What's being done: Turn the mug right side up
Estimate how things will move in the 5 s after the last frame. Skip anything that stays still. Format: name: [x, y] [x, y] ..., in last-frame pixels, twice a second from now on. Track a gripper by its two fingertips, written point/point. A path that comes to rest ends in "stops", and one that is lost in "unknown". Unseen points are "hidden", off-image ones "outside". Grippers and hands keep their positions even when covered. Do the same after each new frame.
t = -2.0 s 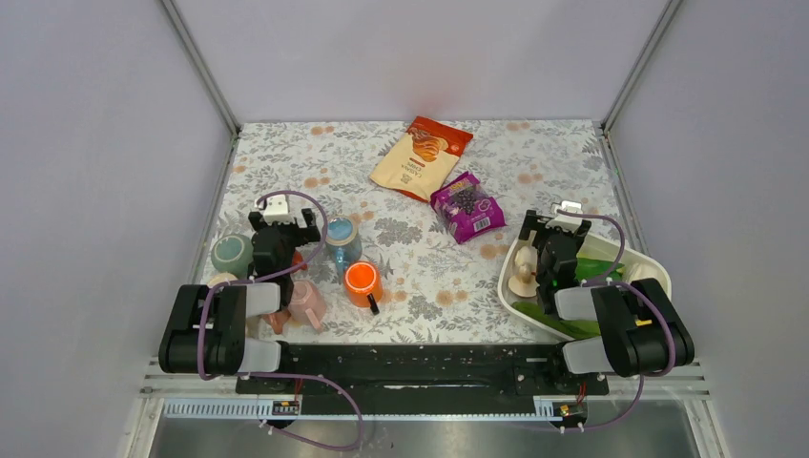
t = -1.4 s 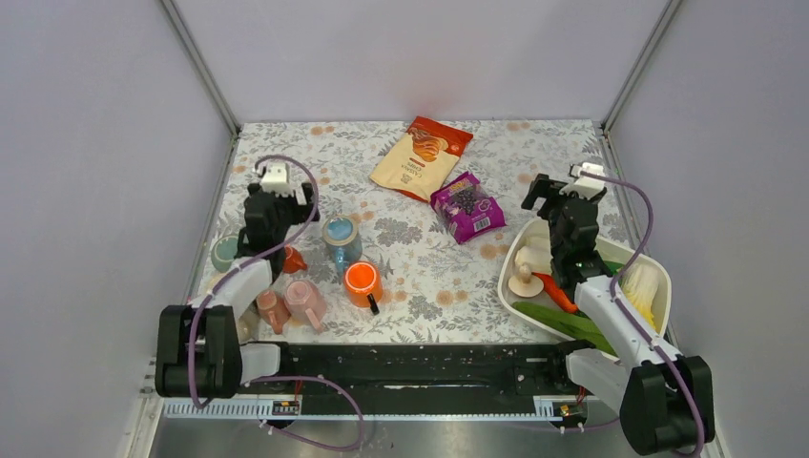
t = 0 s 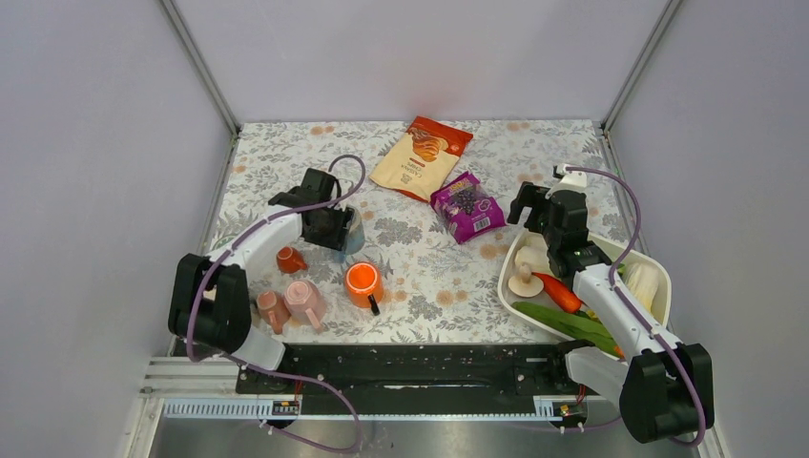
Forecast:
blue mug with yellow inside: [346, 233] [345, 219] [349, 210] [357, 207] [365, 197] [374, 184] [416, 160] [518, 130] [581, 157] [600, 170] [603, 173]
robot's left gripper: [328, 245]/[344, 249] [337, 232]/[342, 233] [338, 221]/[343, 221] [349, 221]/[355, 220] [356, 209]/[361, 207] [367, 199]/[371, 197] [357, 199]/[376, 192] [320, 179]/[350, 182] [314, 190]/[344, 199] stops
robot's right gripper: [513, 203]/[547, 209] [508, 203]/[542, 209] [463, 216]/[494, 213] [401, 226]/[424, 228] [378, 213]/[397, 219] [375, 184]/[384, 188] [400, 176]/[401, 176] [530, 118]/[533, 117] [585, 161]/[587, 160] [589, 173]/[591, 172] [595, 171]/[597, 169]

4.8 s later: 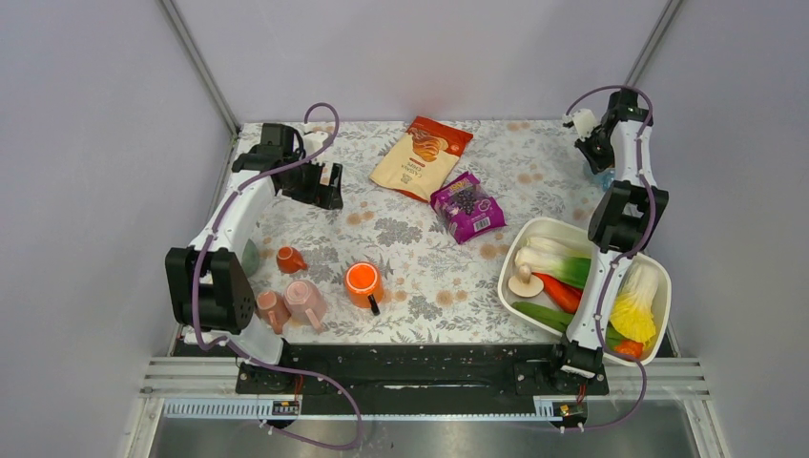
orange mug with black handle: [364, 285] [364, 285] [364, 285] [364, 285] [364, 285] [364, 285] [364, 285] [364, 285] [355, 270] [356, 237] [371, 219]
robot's left gripper: [313, 197]/[342, 205] [313, 197]/[342, 205] [318, 197]/[345, 207] [319, 196]/[345, 207] [318, 197]/[345, 208] [324, 201]/[347, 215] [379, 288]/[361, 315] [383, 287]/[369, 304] [375, 273]/[374, 276] [369, 217]/[371, 219] [379, 194]/[381, 195]
robot's right gripper: [595, 172]/[597, 170] [591, 171]/[599, 165] [594, 170]/[596, 167] [592, 176]/[594, 174] [589, 186]/[596, 176] [587, 170]/[610, 146] [525, 144]/[552, 111] [499, 160]/[524, 126] [495, 161]/[521, 129] [454, 181]/[479, 168] [383, 225]/[395, 209]

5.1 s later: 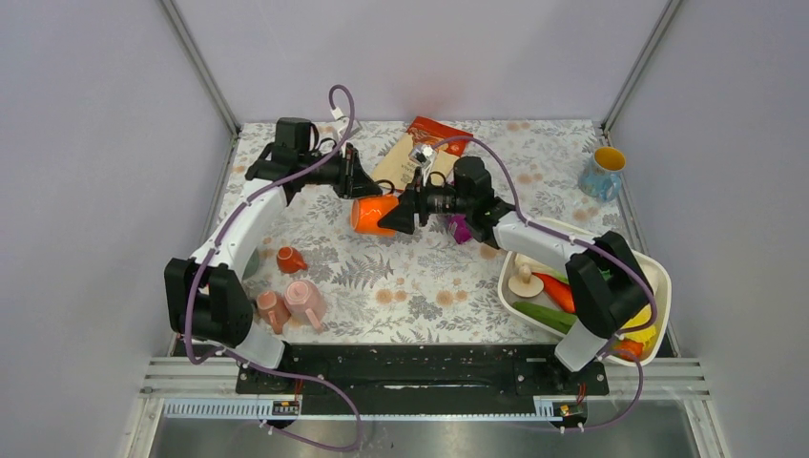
orange mug with black handle: [375, 214] [382, 203] [528, 121] [563, 155] [565, 159] stops
large pale pink mug: [306, 302] [306, 302] [306, 302] [306, 302] [306, 302] [306, 302] [306, 302] [306, 302] [308, 298] [323, 267] [344, 232]
robot's left gripper: [381, 189]/[382, 190] [368, 173]/[381, 185] [325, 166]/[349, 179] [324, 178]/[348, 192] [325, 181]/[349, 195] [325, 182]/[349, 195] [348, 207]/[354, 238] [337, 304]/[312, 334] [326, 299]/[316, 313] [342, 266]/[341, 270] [355, 214]/[357, 217]
robot's right gripper: [377, 223]/[385, 210] [381, 215]/[382, 214] [510, 122]/[512, 123] [547, 156]/[548, 157] [552, 160]/[554, 161] [545, 156]/[559, 162] [533, 134]/[564, 141] [489, 141]/[523, 132] [477, 154]/[508, 146] [474, 163]/[504, 156] [421, 213]/[441, 201]

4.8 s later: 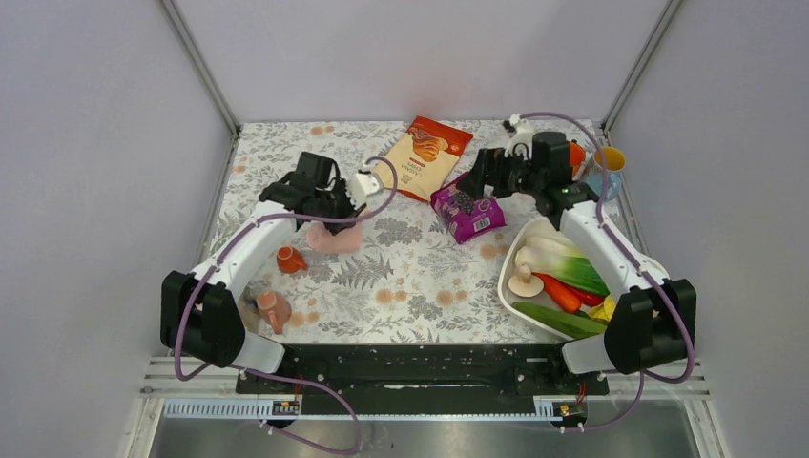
large pale pink mug: [335, 235] [364, 224] [369, 211] [371, 211] [373, 210] [393, 202] [447, 178] [500, 155] [529, 145] stops
robot's left gripper: [353, 220]/[355, 224] [368, 197]/[370, 199] [375, 182]/[376, 183] [373, 186]/[374, 188] [381, 192]/[383, 194] [350, 167]/[373, 180] [327, 172]/[354, 186] [330, 187]/[356, 200] stops
robot's right gripper: [455, 185]/[480, 180] [399, 229]/[407, 208] [391, 249]/[394, 221] [405, 254]/[413, 220] [385, 249]/[387, 214] [402, 203]/[403, 201] [492, 120]/[494, 120] [511, 151]/[513, 151] [517, 154]/[523, 154] [511, 148]/[529, 143] [520, 160]/[533, 151]

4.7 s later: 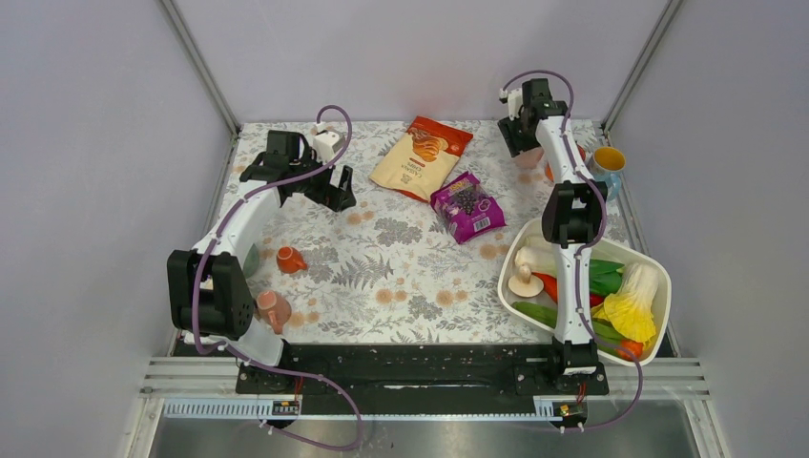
large pale pink mug: [530, 148] [532, 146] [535, 144] [537, 143] [539, 141] [541, 139] stops
robot's left gripper: [330, 187]/[355, 201] [329, 187]/[354, 201] [329, 189]/[354, 203] [328, 189]/[353, 202] [328, 188]/[353, 202] [324, 188]/[349, 203] [320, 187]/[345, 201] [319, 188]/[344, 201] [319, 188]/[344, 201] [319, 189]/[343, 203] [315, 231]/[321, 258]
robot's right gripper: [512, 156]/[529, 148] [524, 156]/[535, 147] [530, 146]/[540, 135] [528, 149]/[545, 130] [529, 140]/[552, 116] [538, 152]/[545, 137] [540, 169]/[542, 164] [550, 173]/[552, 168] [553, 170]/[554, 165] [551, 173]/[552, 165] [524, 153]/[534, 121]

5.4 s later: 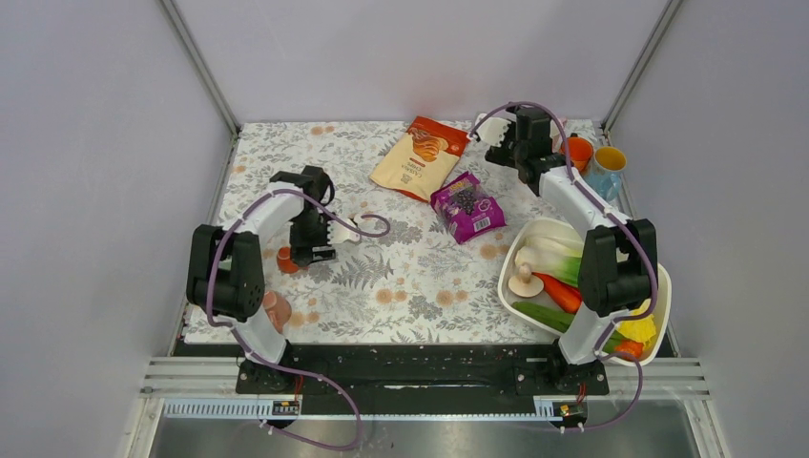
small red-orange mug: [291, 259] [283, 260] [277, 258] [284, 241] [319, 213] [345, 199] [359, 190] [364, 187] [384, 158] hidden hidden
robot's left gripper: [304, 243]/[303, 267] [299, 267]/[298, 272] [294, 253]/[292, 272] [293, 250]/[293, 251] [332, 201]/[334, 203] [357, 172]/[358, 173] [360, 171]/[361, 172] [362, 171]/[363, 172] [311, 166]/[339, 175] [305, 172]/[334, 185] [305, 176]/[333, 189]
robot's right gripper: [517, 148]/[533, 116] [511, 165]/[525, 133] [509, 163]/[524, 131] [507, 165]/[523, 133] [437, 170]/[455, 136] [377, 224]/[383, 196] [364, 218]/[368, 190] [362, 202]/[362, 202] [436, 127]/[437, 127] [505, 152]/[505, 152] [505, 158]/[506, 157]

